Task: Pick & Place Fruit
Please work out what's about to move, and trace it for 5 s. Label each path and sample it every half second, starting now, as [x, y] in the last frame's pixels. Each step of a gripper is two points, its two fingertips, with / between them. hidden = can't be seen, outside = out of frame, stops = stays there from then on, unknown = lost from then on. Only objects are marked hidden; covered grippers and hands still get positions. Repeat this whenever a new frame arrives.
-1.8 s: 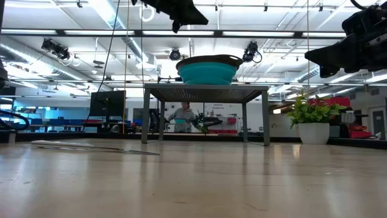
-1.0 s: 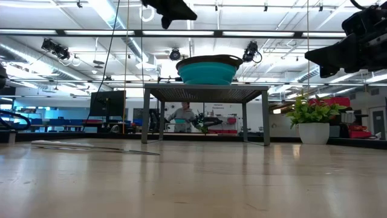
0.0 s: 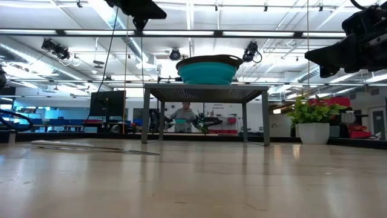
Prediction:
robot's left gripper: [165, 16]/[165, 16] outside outside outside outside outside outside outside outside outside outside

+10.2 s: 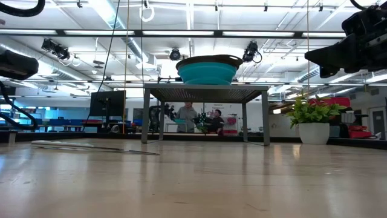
small red-orange fruit: hidden hidden hidden hidden hidden hidden hidden [151, 14] [158, 11] [164, 10] [166, 13]
robot's left gripper: outside outside outside outside outside outside [146, 0]/outside [151, 22]/[150, 16] [158, 20]/[158, 15] [166, 13]/[168, 9] [167, 14]/[169, 10]

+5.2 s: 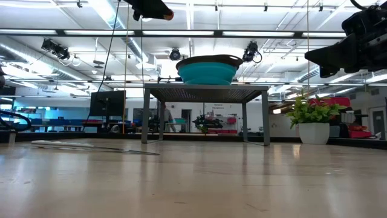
small red-orange fruit: [167, 14] [177, 10] [181, 15] [186, 19] [194, 33] [196, 47] hidden hidden hidden hidden hidden
robot's left gripper: [169, 17]/[171, 14] [178, 13]/[181, 10] [185, 18]/[188, 15] [187, 21]/[190, 19] [197, 38]/[200, 36] [198, 45]/[201, 42] [196, 58]/[198, 56] [190, 64]/[192, 63] [190, 64]/[192, 62] [188, 65]/[193, 62] [185, 53]/[191, 50]

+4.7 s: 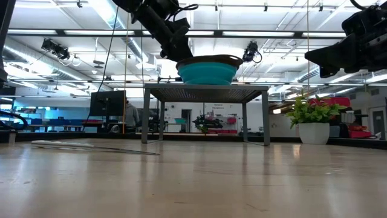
robot's left gripper: [188, 65]/[193, 62] [184, 50]/[189, 47] [187, 48]/[190, 45] [188, 47]/[190, 45] [189, 46]/[189, 46] [189, 46]/[189, 46] [189, 46]/[190, 46] [185, 30]/[185, 30] [180, 23]/[180, 23] [185, 12]/[185, 12] outside

